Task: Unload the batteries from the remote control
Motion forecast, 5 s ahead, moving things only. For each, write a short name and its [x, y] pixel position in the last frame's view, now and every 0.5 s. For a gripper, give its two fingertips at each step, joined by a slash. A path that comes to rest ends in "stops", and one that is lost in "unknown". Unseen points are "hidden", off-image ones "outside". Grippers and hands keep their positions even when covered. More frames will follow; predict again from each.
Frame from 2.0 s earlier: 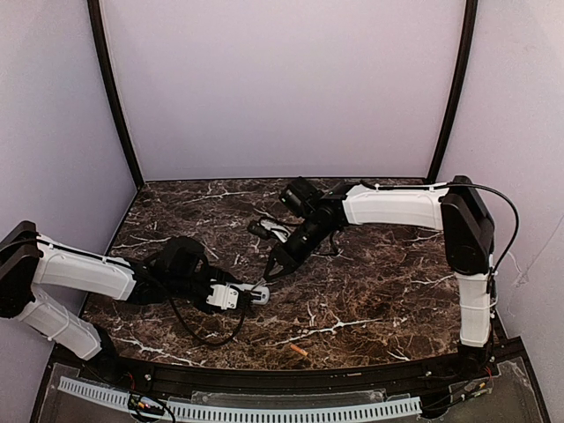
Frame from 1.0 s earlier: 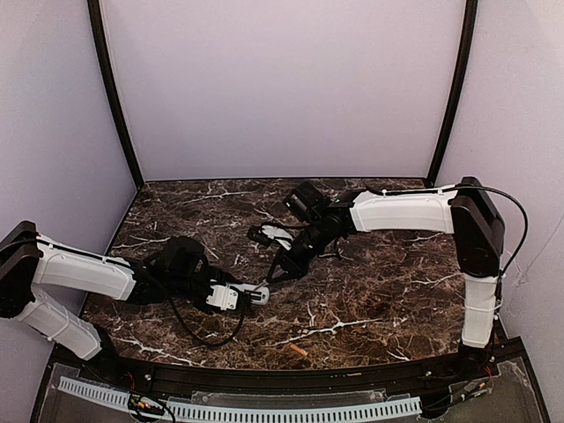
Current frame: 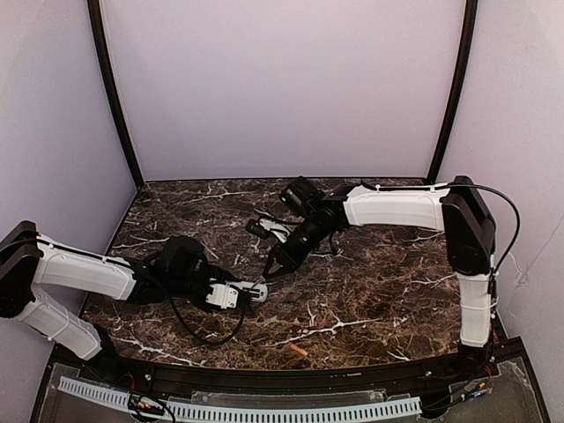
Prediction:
robot's right gripper: [266, 275]/[268, 273] [267, 272]/[267, 269] [267, 275]/[267, 272] [267, 275]/[268, 273] [268, 272]/[269, 269] [277, 268]/[278, 266] [273, 269]/[274, 267] [270, 276]/[271, 274] [264, 273]/[265, 272] stops

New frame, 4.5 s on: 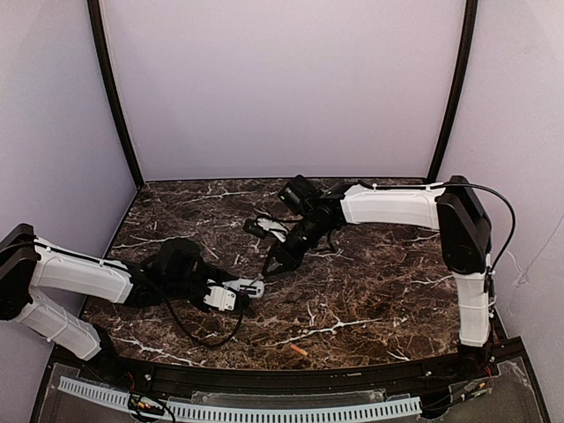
clear-handled screwdriver: [260, 276] [260, 276] [260, 276] [259, 277] [261, 283] [259, 280] [253, 272] [250, 268] [250, 265] [252, 266] [256, 268]
robot's right gripper: [264, 275]/[265, 273] [265, 276]/[266, 274] [263, 275]/[264, 273] [263, 275]/[264, 273] [264, 282]/[265, 280] [261, 278]/[262, 276] [255, 268]/[257, 267] [255, 263]/[257, 262] [256, 261]/[258, 260] [257, 261]/[259, 261] [261, 263]/[263, 262]

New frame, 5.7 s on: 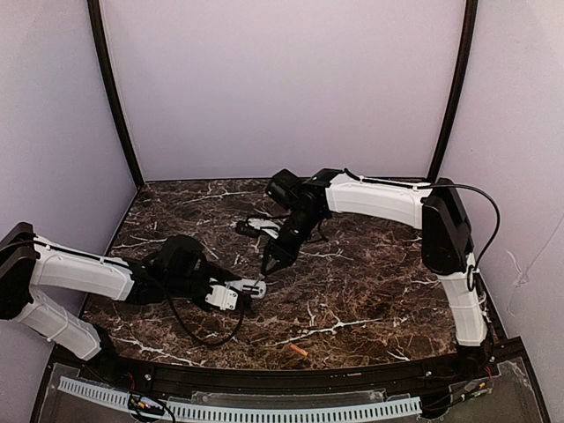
white remote control: [239, 286] [234, 280] [234, 277] [237, 272] [239, 267] [240, 258] [242, 245] [243, 255] [252, 267] [260, 277] [263, 282]
clear-handled screwdriver: [261, 276] [255, 269] [256, 266] [259, 262] [266, 258] [278, 253] [298, 236] [306, 233] [311, 235] [314, 237] [316, 238]
purple battery: [250, 291] [245, 285] [251, 305] [254, 307] stops
robot's left gripper: [241, 279]/[236, 297] [236, 272]/[231, 289] [234, 270]/[229, 286] [238, 265]/[234, 283] [238, 259]/[237, 278] [237, 250]/[239, 269] [235, 233]/[244, 252] [232, 246]/[243, 261] [243, 268]/[251, 283] [255, 268]/[260, 284] [257, 268]/[262, 292]
robot's right gripper: [264, 274]/[265, 272] [258, 266]/[260, 265] [258, 263]/[260, 263] [262, 259]/[264, 258] [271, 258]/[273, 258] [280, 251]/[282, 251] [304, 229]/[306, 228] [312, 230]/[314, 229] [317, 234]/[319, 232] stops

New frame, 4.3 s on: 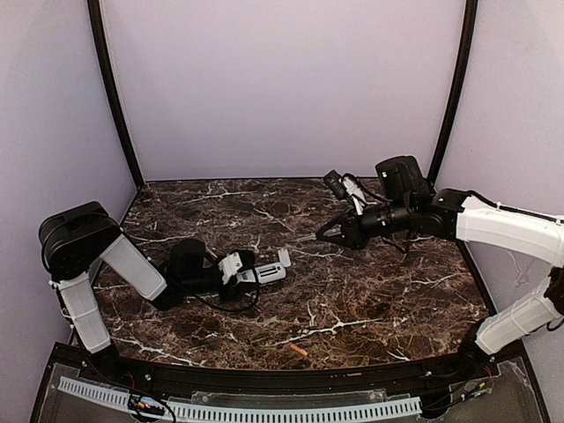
clear-handled screwdriver: [314, 237] [316, 238] [318, 240] [316, 247] [299, 261] [290, 268] [286, 270] [285, 270] [282, 268] [274, 262] [249, 260]
robot's left gripper: [253, 268]/[259, 283] [258, 271]/[262, 287] [257, 260]/[264, 289] [254, 241]/[260, 264] [268, 257]/[270, 276] [282, 268]/[283, 280] [286, 269]/[287, 277] [288, 274]/[288, 277] [286, 272]/[286, 275] [272, 269]/[273, 272] [249, 266]/[250, 268]
robot's right gripper: [318, 234]/[320, 233] [321, 235]/[323, 233] [322, 239]/[324, 237] [321, 246]/[322, 244] [302, 260]/[303, 259] [295, 268]/[296, 266] [290, 269]/[291, 267] [291, 269]/[292, 267] [287, 265]/[291, 260] [278, 240]/[293, 225] [306, 213]/[333, 200]

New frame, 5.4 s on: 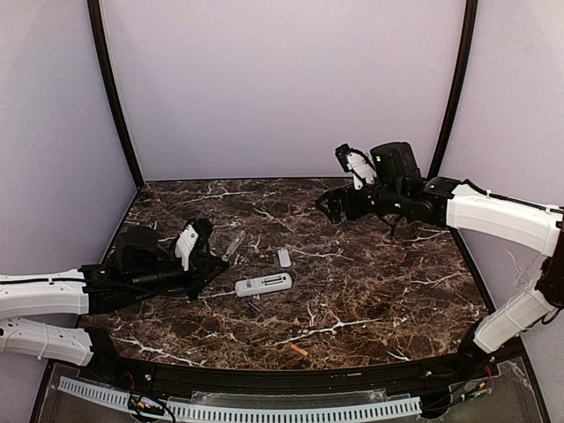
clear-handled screwdriver: [226, 256] [200, 270] [199, 294] [212, 302] [219, 308] stops
robot's left gripper: [226, 262]/[228, 264] [202, 275]/[204, 276] [199, 300]/[202, 300] [215, 309]/[222, 309] [204, 309]/[222, 308] [187, 266]/[222, 271] [155, 222]/[191, 232] [140, 215]/[174, 225] [117, 224]/[150, 226] [122, 234]/[153, 235] [127, 229]/[158, 231]
robot's right gripper: [317, 202]/[347, 191] [324, 218]/[355, 207] [325, 224]/[356, 213] [329, 226]/[359, 216] [331, 224]/[363, 214] [342, 215]/[375, 205] [357, 219]/[391, 206] [369, 206]/[402, 198] [405, 212]/[438, 211] [420, 220]/[452, 218] [424, 219]/[453, 217]

